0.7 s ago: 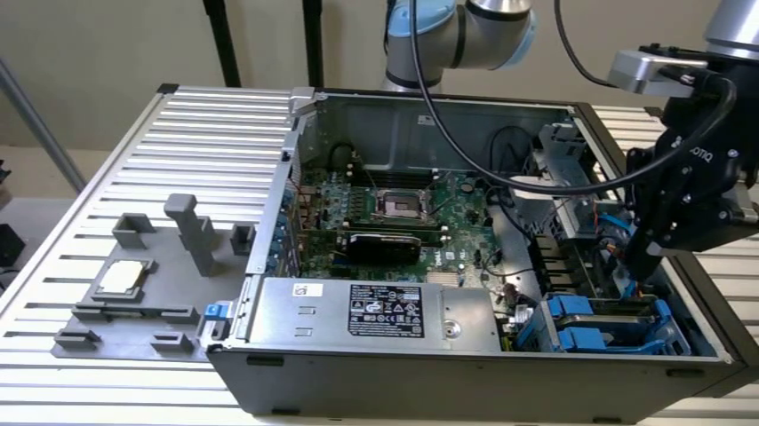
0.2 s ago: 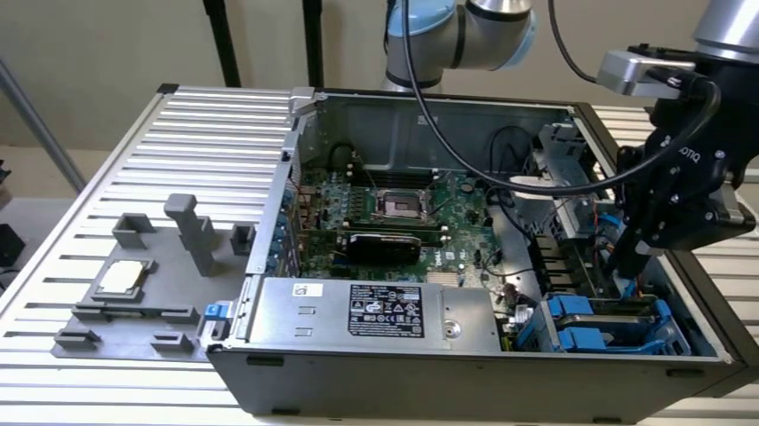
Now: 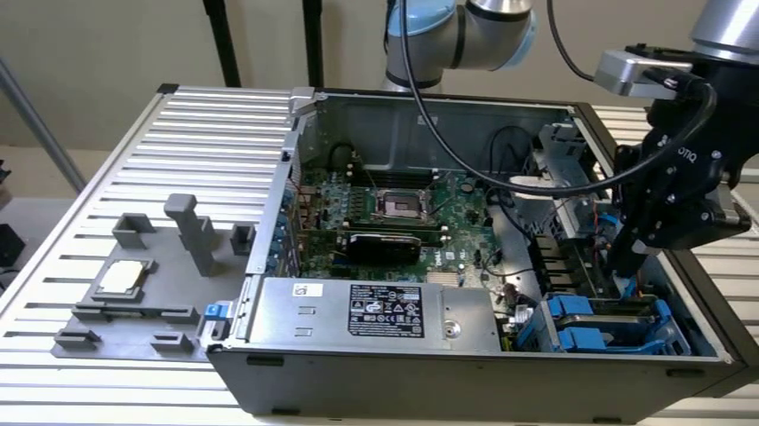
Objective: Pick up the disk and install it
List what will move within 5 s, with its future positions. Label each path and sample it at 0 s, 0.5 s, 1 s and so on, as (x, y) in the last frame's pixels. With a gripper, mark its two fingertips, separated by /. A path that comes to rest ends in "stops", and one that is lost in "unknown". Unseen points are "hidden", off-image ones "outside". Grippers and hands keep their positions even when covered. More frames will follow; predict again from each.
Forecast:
gripper: (618, 261)/(621, 266) (610, 258)/(614, 263) (609, 262)/(613, 267) (607, 268)/(610, 273) (605, 275)/(608, 281) (610, 280)/(614, 286) (610, 284)/(613, 289) (608, 286)/(611, 291) stops

